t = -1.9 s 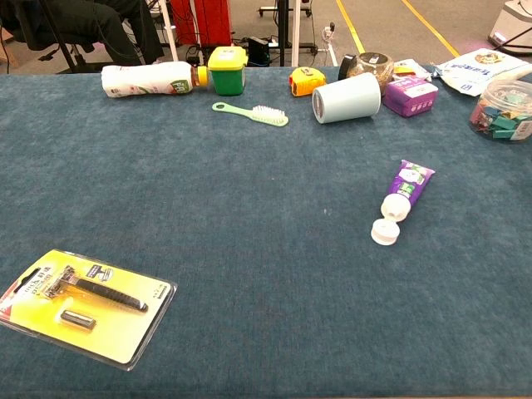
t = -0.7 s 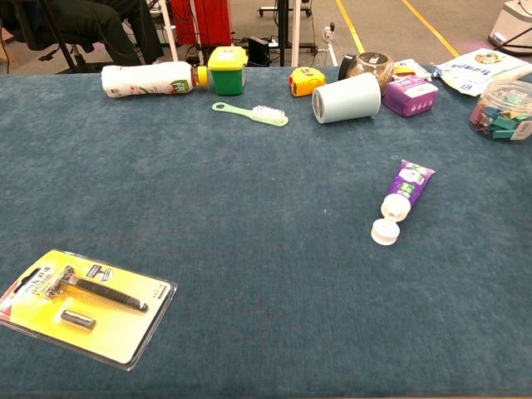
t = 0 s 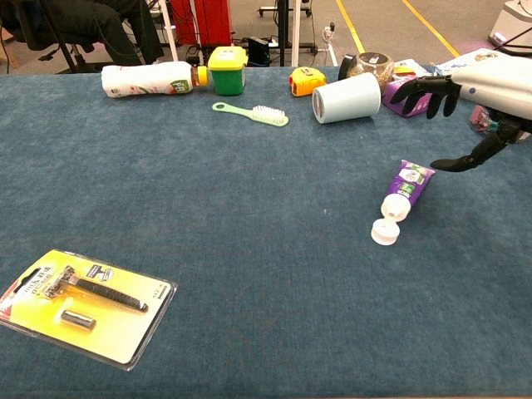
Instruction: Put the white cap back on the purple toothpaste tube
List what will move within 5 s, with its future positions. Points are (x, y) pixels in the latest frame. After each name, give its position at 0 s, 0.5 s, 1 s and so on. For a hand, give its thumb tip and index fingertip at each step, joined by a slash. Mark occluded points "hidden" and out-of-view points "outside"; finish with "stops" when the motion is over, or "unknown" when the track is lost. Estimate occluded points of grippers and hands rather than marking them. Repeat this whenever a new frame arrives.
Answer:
purple toothpaste tube with white flip cap: (402, 198) (402, 198) (402, 198) (393, 190) (385, 181) (383, 175) (385, 176) (394, 182) stops
right robot hand: (431, 165)/(391, 101) (417, 196)/(366, 134) (408, 206)/(358, 145) (395, 203)/(349, 144) (383, 196)/(345, 146) (379, 192)/(351, 157) (384, 196)/(362, 167) (397, 200)/(374, 170) (400, 199)/(379, 170) (395, 198)/(376, 170) (391, 199)/(377, 169)

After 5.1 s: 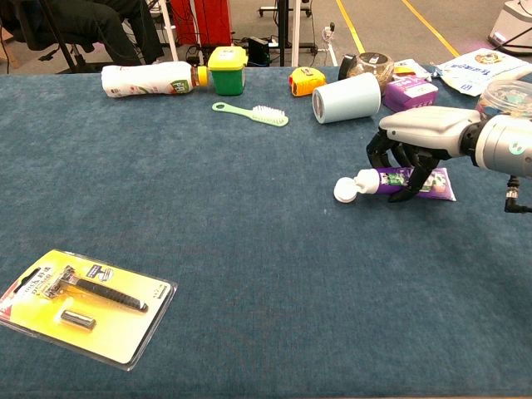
purple toothpaste tube with white flip cap: (399, 184) (416, 160) (425, 147) (413, 147) (397, 144) (386, 136) (380, 132) (379, 129) (380, 127) (377, 126) (382, 126)
left robot hand: outside outside outside outside (130, 108)/(149, 86) (209, 45)/(209, 90) (252, 57)/(237, 101) (298, 52)/(272, 109) (327, 37)/(299, 97) (343, 33)/(317, 89) (340, 38)/(314, 94)
right robot hand: (390, 199)/(377, 169) (392, 179)/(391, 138) (401, 168)/(399, 129) (392, 171)/(387, 130) (376, 170)/(370, 127) (364, 163)/(361, 117) (357, 159)/(356, 111) (355, 156)/(355, 107) (356, 154)/(356, 104) (353, 151)/(354, 101) (359, 151)/(359, 101)

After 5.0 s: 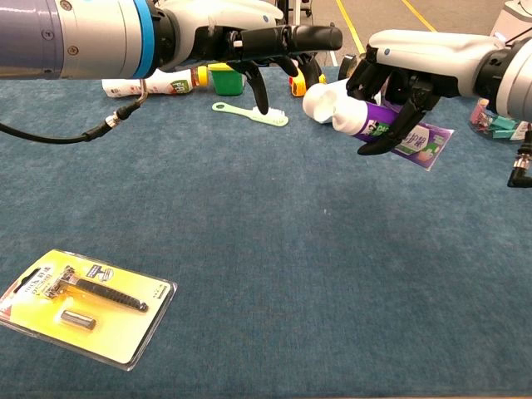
purple toothpaste tube with white flip cap: (382, 126) (387, 126) (381, 136) (364, 137) (355, 122) (345, 103) (344, 96) (342, 91) (340, 85) (340, 82) (341, 81)
left robot hand: (340, 38)/(314, 94) (355, 49)/(322, 117) (285, 0)/(301, 55) (287, 0)/(310, 27) (318, 0)/(343, 18) (341, 0)/(366, 9) (343, 0)/(367, 3) (343, 0)/(365, 1) (350, 0)/(372, 1) (343, 0)/(363, 0) (342, 0)/(360, 0)
right robot hand: (359, 151)/(359, 101) (359, 150)/(359, 101) (353, 157)/(353, 101) (332, 156)/(345, 97) (321, 137)/(344, 78) (310, 116)/(341, 61) (309, 106)/(343, 52) (307, 101)/(342, 47) (304, 94)/(340, 41) (304, 87)/(342, 37) (303, 81)/(343, 34)

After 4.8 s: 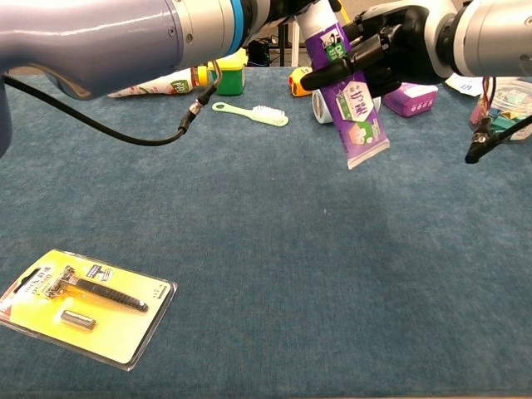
purple toothpaste tube with white flip cap: (339, 81) (345, 81) (350, 83) (359, 104) (377, 146) (356, 187) (341, 194) (334, 207) (330, 216) stops
right robot hand: (302, 82)/(342, 35) (305, 80)/(345, 32) (309, 80)/(350, 34) (319, 105)/(352, 56) (341, 156)/(350, 102) (329, 176)/(341, 153) (322, 150)/(334, 138) (396, 123)/(408, 112) (453, 109)/(464, 97) outside outside

